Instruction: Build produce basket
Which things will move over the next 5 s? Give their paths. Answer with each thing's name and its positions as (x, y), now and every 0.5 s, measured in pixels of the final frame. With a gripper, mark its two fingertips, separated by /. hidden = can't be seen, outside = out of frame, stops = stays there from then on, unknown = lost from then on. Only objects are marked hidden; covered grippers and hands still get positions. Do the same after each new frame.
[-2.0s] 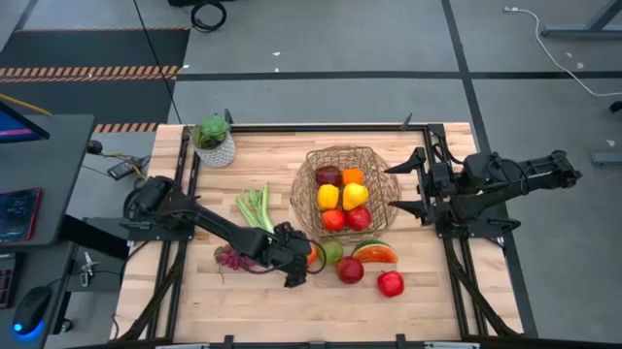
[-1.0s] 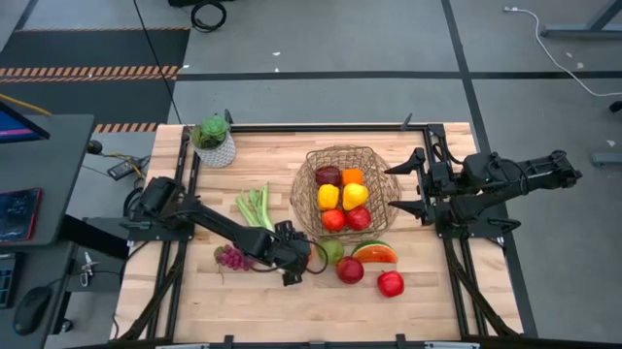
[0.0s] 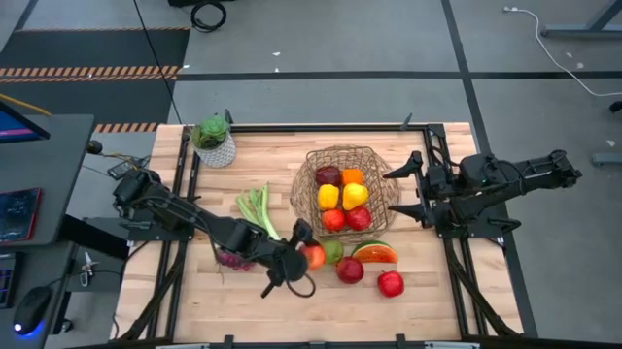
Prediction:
orange-red round fruit: (311, 255) (313, 250) (323, 241) (331, 236) (333, 235) (334, 232) (335, 230) (336, 231) (336, 232) (336, 252) (340, 262)
robot's left gripper: (319, 244)/(308, 265) (325, 248)/(307, 248) (324, 254)/(312, 235) (338, 249)/(333, 223) (339, 248)/(332, 223) (344, 222)/(330, 234) (337, 216)/(337, 242) (331, 222)/(343, 236) (330, 234)/(345, 231) (331, 234)/(345, 227) (338, 271)/(353, 253)
robot's right gripper: (387, 207)/(382, 178) (387, 208)/(381, 180) (387, 208)/(381, 181) (386, 209)/(381, 182) (383, 211)/(379, 184) (385, 209)/(380, 183) (399, 199)/(393, 172) stops

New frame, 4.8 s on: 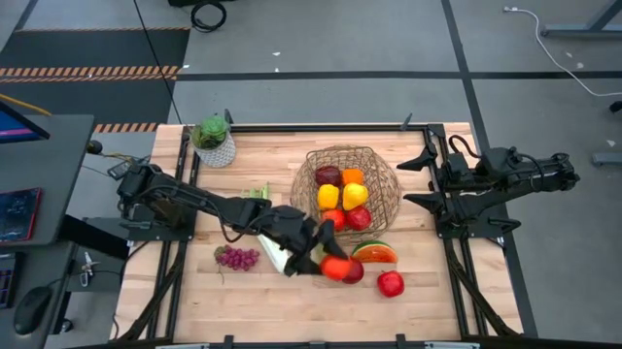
orange-red round fruit: (336, 267) (345, 256) (340, 224) (341, 214) (341, 211) (339, 212) (335, 209) (331, 206) (329, 204) stops
robot's left gripper: (331, 270)/(348, 255) (341, 267)/(354, 250) (335, 225)/(349, 222) (339, 205)/(345, 223) (341, 203)/(345, 223) (343, 201)/(339, 226) (336, 197)/(336, 221) (332, 194)/(334, 215) (329, 201)/(328, 223) (326, 195)/(326, 218) (326, 195)/(328, 217)

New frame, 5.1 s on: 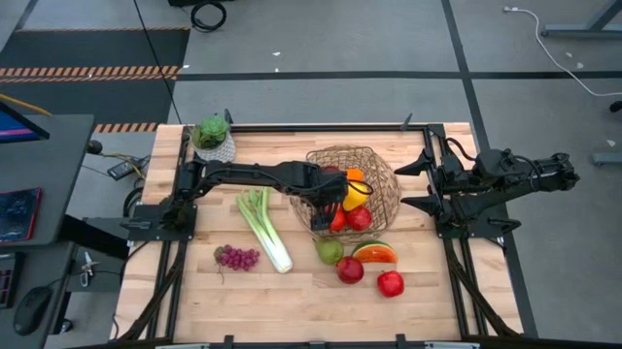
robot's left gripper: (326, 195)/(328, 217) (326, 192)/(329, 216) (340, 192)/(338, 220) (332, 218)/(328, 247) (334, 251)/(327, 278) (346, 266)/(341, 294) (361, 265)/(353, 291) (358, 258)/(348, 283) (354, 259)/(344, 283) (355, 259)/(345, 282) (355, 251)/(346, 277)
robot's right gripper: (400, 200)/(393, 174) (400, 200)/(393, 174) (399, 201)/(393, 175) (388, 215)/(381, 188) (390, 220)/(383, 193) (390, 222)/(381, 195) (390, 222)/(381, 195) (393, 227)/(383, 199) (393, 227)/(383, 199) (394, 226)/(384, 198) (409, 227)/(395, 199)

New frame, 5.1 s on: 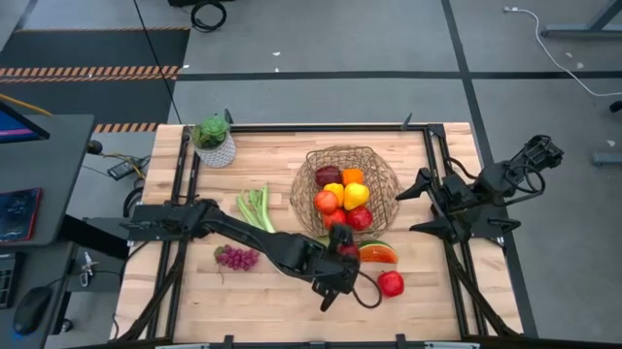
dark red apple: (345, 255) (336, 222) (340, 197) (342, 177) (348, 169) (359, 170) (368, 179) (366, 172) (362, 167) (352, 170) (342, 167)
robot's left gripper: (353, 244)/(345, 270) (342, 210)/(340, 236) (335, 180)/(332, 207) (348, 168)/(343, 190) (347, 159)/(351, 177) (359, 158)/(369, 170) (366, 169)/(375, 182) (371, 174)/(384, 186) (355, 157)/(375, 169) (336, 163)/(358, 174) (311, 159)/(337, 170)
robot's right gripper: (409, 228)/(395, 200) (411, 217)/(401, 188) (405, 209)/(399, 181) (402, 194)/(403, 165) (403, 168)/(413, 141) (398, 167)/(409, 143) (397, 174)/(404, 151) (400, 175)/(406, 153) stops

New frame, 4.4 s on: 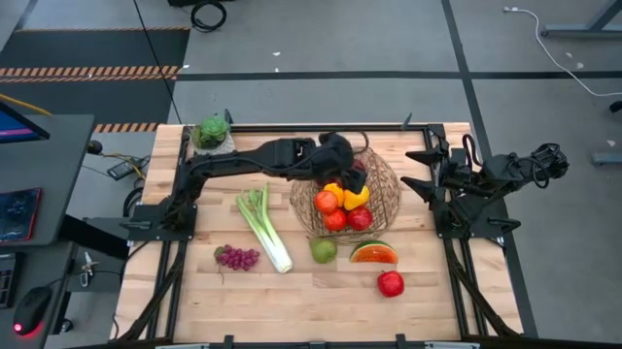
dark red apple: (354, 171) (344, 167) (334, 164) (330, 160) (339, 168) (348, 185) (331, 187) (309, 182) (286, 179) (262, 179) (249, 181)
robot's left gripper: (342, 163)/(364, 175) (314, 157)/(339, 168) (318, 161)/(344, 172) (318, 149)/(342, 166) (332, 140)/(347, 167) (355, 171)/(349, 203) (339, 180)/(328, 209) (319, 176)/(309, 205) (295, 162)/(286, 194) (261, 154)/(255, 187) (253, 167)/(252, 197)
robot's right gripper: (400, 178)/(404, 155) (400, 178)/(404, 155) (400, 178)/(404, 155) (401, 186)/(401, 162) (402, 192)/(400, 167) (403, 192)/(400, 167) (401, 195)/(399, 171) (398, 197)/(397, 173) (397, 194)/(397, 171) (392, 196)/(393, 173) (391, 196)/(392, 173)

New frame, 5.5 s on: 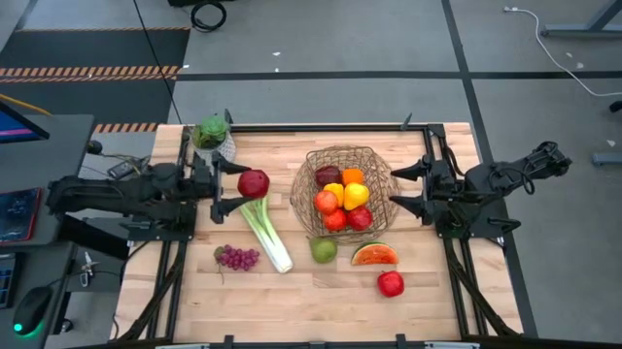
dark red apple: (254, 184) (267, 188) (280, 187) (293, 164) (298, 161) stops
robot's left gripper: (252, 169)/(253, 197) (265, 174)/(267, 201) (278, 175)/(281, 202) (294, 157)/(298, 181) (304, 158)/(304, 175) (305, 162)/(306, 177) (304, 160)/(305, 175) stops
robot's right gripper: (389, 197)/(390, 174) (370, 199)/(376, 174) (350, 196)/(359, 174) (334, 184)/(345, 163) (318, 180)/(331, 156) (309, 182)/(321, 156) (309, 183)/(321, 156) (313, 186)/(323, 158) (313, 179)/(326, 152) stops

